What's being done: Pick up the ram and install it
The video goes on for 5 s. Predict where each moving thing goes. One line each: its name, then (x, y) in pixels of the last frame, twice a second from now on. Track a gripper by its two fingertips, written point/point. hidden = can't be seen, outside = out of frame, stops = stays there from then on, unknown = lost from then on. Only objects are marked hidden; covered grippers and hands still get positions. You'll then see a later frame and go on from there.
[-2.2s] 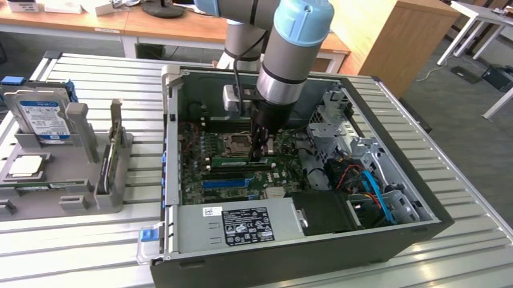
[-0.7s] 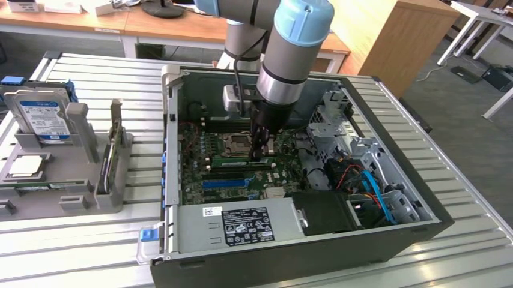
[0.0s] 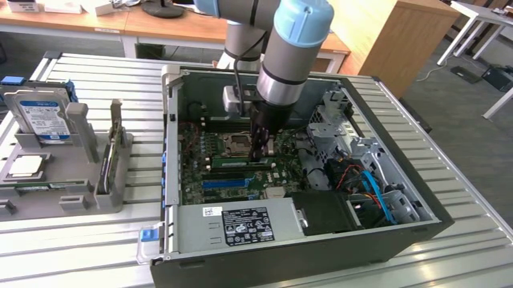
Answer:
black robot gripper: (255, 162)/(254, 160) (254, 163)/(254, 160) (254, 163)/(253, 161) (254, 163)/(253, 161) (254, 166)/(253, 158) (254, 165)/(253, 158) (255, 162)/(254, 155) (256, 158)/(255, 150) stops

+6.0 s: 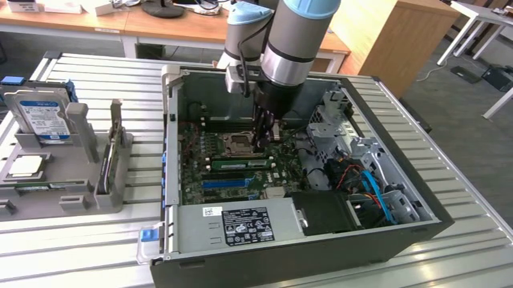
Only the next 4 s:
black robot gripper: (258, 152)/(256, 145) (258, 152)/(256, 145) (258, 152)/(256, 145) (257, 151)/(256, 147) (258, 150)/(257, 148) (262, 149)/(261, 147) (267, 148)/(266, 145) (273, 146)/(273, 144) (277, 146)/(277, 143)

